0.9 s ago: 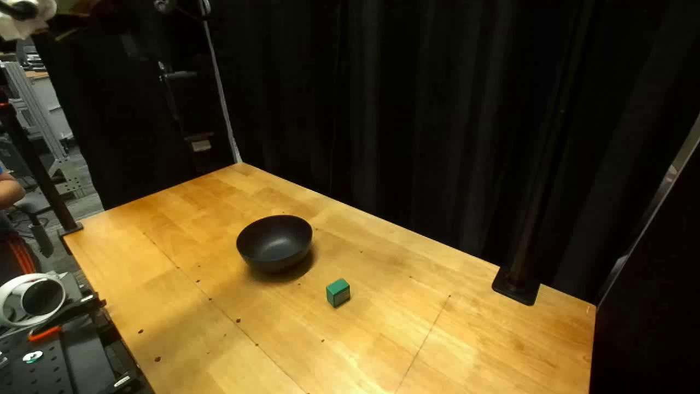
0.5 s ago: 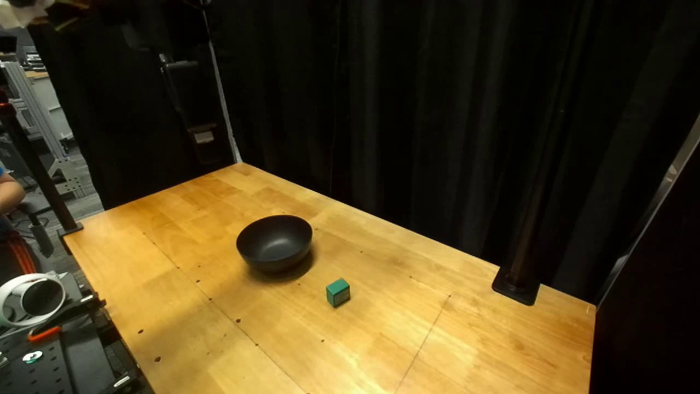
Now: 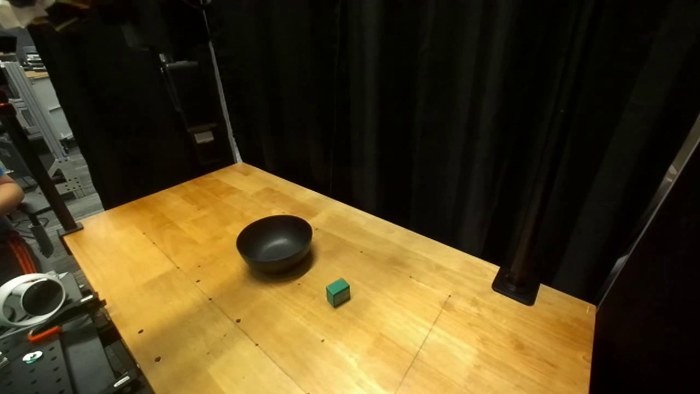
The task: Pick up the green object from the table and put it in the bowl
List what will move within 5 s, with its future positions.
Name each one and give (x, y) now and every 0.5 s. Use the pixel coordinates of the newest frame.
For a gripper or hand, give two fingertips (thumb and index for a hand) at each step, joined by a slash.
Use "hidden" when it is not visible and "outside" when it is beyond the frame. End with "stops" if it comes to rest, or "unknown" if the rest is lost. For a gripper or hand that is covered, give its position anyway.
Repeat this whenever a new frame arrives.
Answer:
green block: (338, 292) (338, 292) (338, 292) (338, 292) (338, 292) (338, 292) (338, 292) (337, 291) (318, 271) (299, 251) (288, 240)
human hand: outside outside outside outside outside (5, 255)/(1, 253) (14, 253)/(19, 245) (24, 246)/(26, 240) outside outside outside
gripper: (211, 160)/(200, 140) (211, 162)/(200, 141) (190, 192)/(159, 161) (182, 191)/(150, 158) (267, 171)/(245, 157) (355, 202)/(327, 190) (381, 274)/(354, 247) (361, 313)/(339, 282) (345, 309)/(332, 289) (313, 284)/(306, 273) (279, 243)/(268, 232)

